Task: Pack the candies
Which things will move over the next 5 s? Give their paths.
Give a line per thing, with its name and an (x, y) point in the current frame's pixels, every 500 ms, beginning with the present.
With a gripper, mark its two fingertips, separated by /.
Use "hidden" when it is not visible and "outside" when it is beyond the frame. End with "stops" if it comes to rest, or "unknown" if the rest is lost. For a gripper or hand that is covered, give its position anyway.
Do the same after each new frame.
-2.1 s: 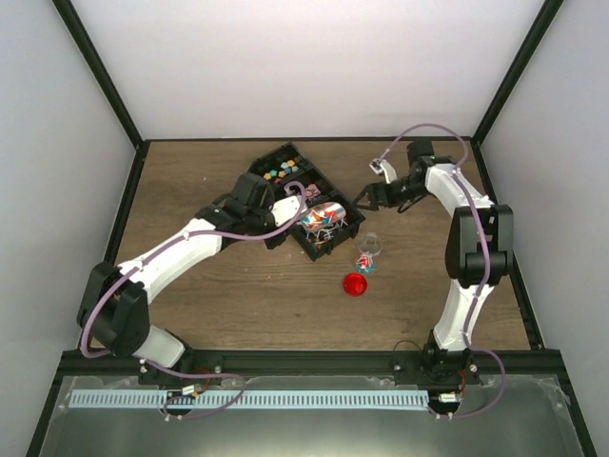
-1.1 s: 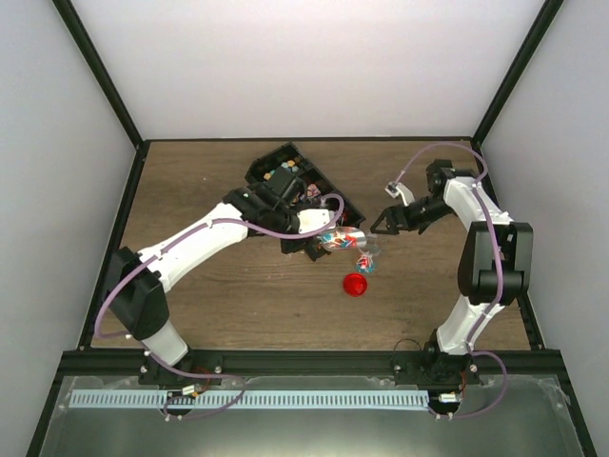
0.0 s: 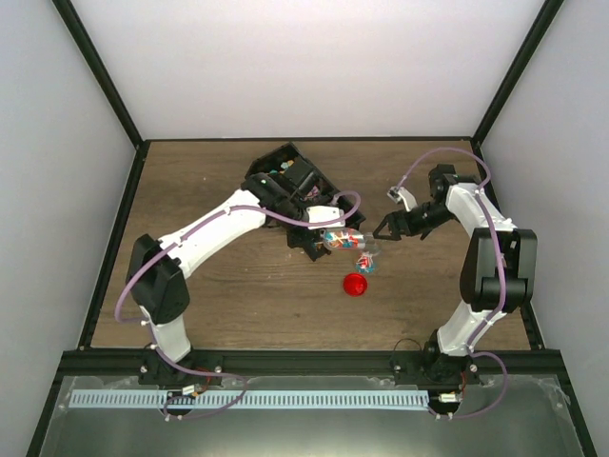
metal scoop: (342, 239) (342, 239) (342, 238) (342, 238) (342, 238) (344, 237) (346, 237) (327, 229) (303, 220) (309, 226) (315, 228)
robot's left gripper: (318, 237)/(319, 240) (320, 238)/(320, 241) (320, 236)/(320, 240) (319, 234)/(319, 238) (319, 235)/(319, 239) (321, 232)/(321, 235) (323, 233)/(323, 237) (320, 229)/(321, 233) (280, 224)/(282, 227) (286, 228)/(288, 232) (290, 227)/(292, 230)
robot's right gripper: (375, 236)/(391, 232) (375, 235)/(391, 232) (375, 236)/(390, 232) (374, 235)/(390, 232) (374, 235)/(389, 231) (374, 234)/(389, 231) (374, 234)/(389, 231) (373, 231)/(388, 228) (359, 205)/(372, 203) (350, 209)/(360, 208) (350, 209)/(358, 209)

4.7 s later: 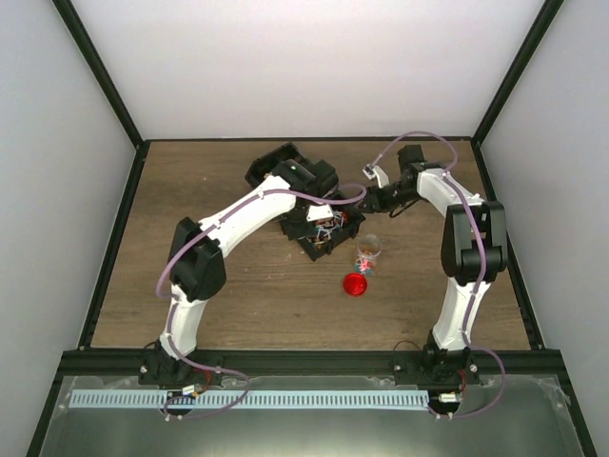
metal scoop: (311, 229) (317, 227) (321, 226) (325, 225) (317, 220) (314, 226) (317, 225) stops
robot's left gripper: (288, 227)/(290, 230) (294, 227)/(295, 230) (309, 225)/(311, 228) (305, 229)/(307, 231) (298, 227)/(300, 230) (294, 226)/(296, 229) (301, 227)/(302, 229) (311, 227)/(312, 230) (312, 235)/(314, 237) (310, 236)/(312, 239) (303, 235)/(305, 237)

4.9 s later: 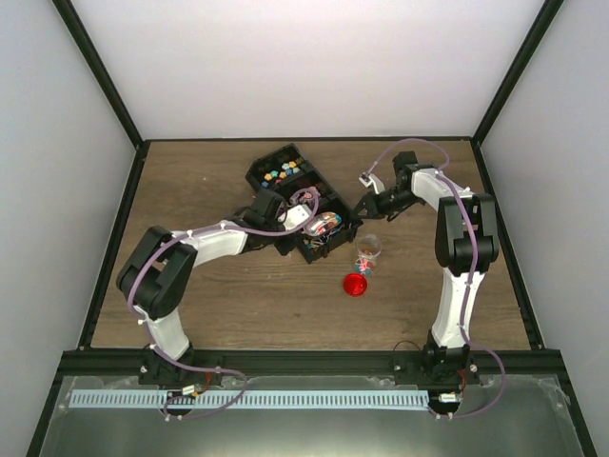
metal scoop: (321, 225) (322, 217) (325, 217) (330, 225) (336, 233) (342, 241) (342, 239) (343, 239) (345, 239) (343, 231) (314, 184)
robot's left gripper: (303, 235)/(305, 237) (305, 224)/(306, 227) (300, 221)/(301, 225) (310, 237)/(310, 241) (318, 238)/(319, 242) (319, 239)/(320, 242) (318, 237)/(319, 241) (320, 235)/(320, 239) (322, 234)/(322, 238) (324, 233)/(324, 237) (287, 190)/(289, 192)
robot's right gripper: (351, 217)/(353, 217) (347, 216)/(355, 216) (348, 199)/(361, 198) (364, 205)/(379, 205) (364, 206)/(380, 206) (364, 206)/(379, 206) (365, 207)/(380, 207) (365, 206)/(380, 207) (365, 206)/(379, 207) (365, 205)/(379, 206) (352, 182)/(365, 180)

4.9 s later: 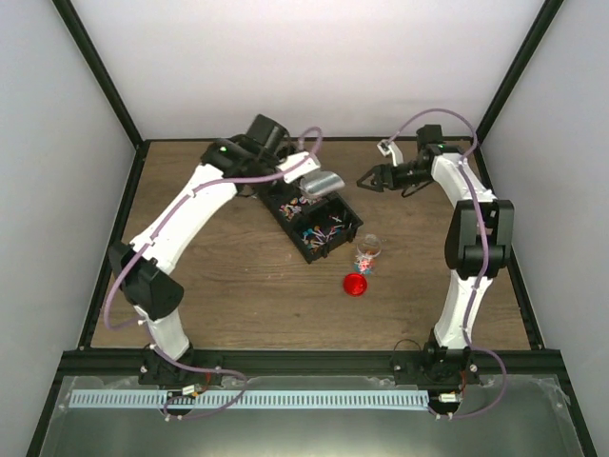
metal scoop: (320, 185) (278, 183) (252, 180) (245, 181) (232, 194) (227, 193) (228, 189) (229, 186) (227, 192) (223, 203) (219, 212)
black three-compartment candy bin: (304, 203) (304, 203) (304, 203) (299, 205) (286, 211) (283, 213) (283, 213) (283, 213) (280, 214) (276, 215) (273, 216)
robot's left gripper: (297, 192)/(298, 195) (243, 191)/(245, 193) (235, 187)/(237, 189) (230, 185)/(233, 187) (217, 200)/(220, 202) (208, 202)/(211, 204) (214, 194)/(217, 195) (213, 191)/(216, 192) (214, 196)/(216, 198) (208, 207)/(211, 208) (206, 213)/(209, 215)
robot's right gripper: (358, 185)/(371, 184) (326, 186)/(340, 180) (318, 182)/(327, 176) (311, 182)/(315, 177) (285, 187)/(287, 181) (286, 190)/(292, 176) (320, 202)/(328, 189) (323, 209)/(327, 200) (317, 210)/(320, 205) (311, 203)/(312, 201) (310, 204)/(311, 202)

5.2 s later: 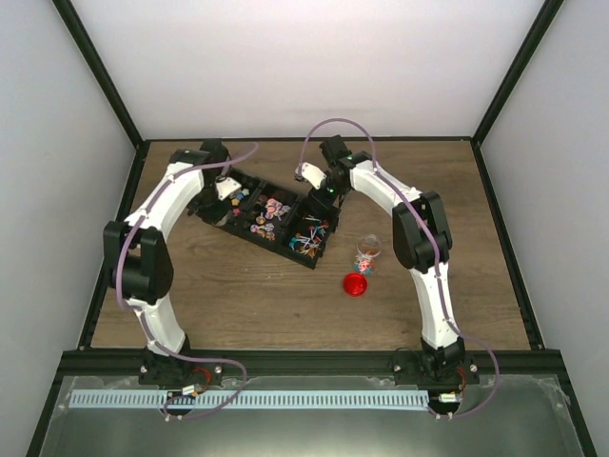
metal scoop: (218, 216) (225, 207) (231, 200) (238, 198) (244, 196) (250, 192) (257, 187) (264, 181) (308, 205) (327, 228) (340, 236)
robot's left gripper: (208, 218)/(211, 220) (212, 209)/(215, 210) (222, 204)/(225, 206) (233, 208)/(236, 209) (234, 210)/(236, 211) (225, 209)/(227, 210) (225, 199)/(227, 201) (238, 189)/(240, 191) (291, 214)/(292, 218) (303, 228)/(303, 232) (315, 233)/(315, 236)
robot's right gripper: (310, 204)/(311, 202) (310, 204)/(311, 202) (310, 203)/(311, 201) (314, 201)/(315, 199) (316, 200)/(318, 198) (319, 199)/(320, 197) (318, 202)/(331, 185) (342, 175)/(359, 153) (367, 190)/(385, 178) (364, 196)/(381, 189) (361, 189)/(378, 186)

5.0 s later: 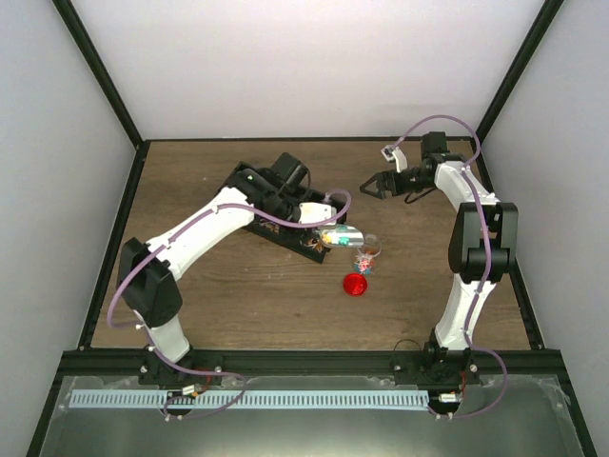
metal scoop: (340, 236) (340, 236) (342, 235) (344, 234) (344, 232) (336, 218) (328, 203) (252, 186) (229, 203) (236, 204) (244, 197)
robot's left gripper: (315, 233)/(314, 236) (315, 231)/(315, 235) (318, 231)/(318, 234) (321, 228)/(321, 232) (323, 228)/(323, 232) (321, 230)/(321, 234) (312, 212)/(313, 215) (219, 184)/(221, 186) (207, 205)/(209, 207) (219, 205)/(221, 207) (230, 203)/(232, 205)
robot's right gripper: (361, 189)/(378, 186) (361, 189)/(378, 186) (361, 187)/(378, 185) (361, 187)/(378, 184) (361, 186)/(377, 183) (361, 186)/(377, 183) (361, 185)/(377, 183) (345, 175)/(360, 170) (304, 182)/(318, 170) (292, 196)/(304, 184) (293, 196)/(300, 189)

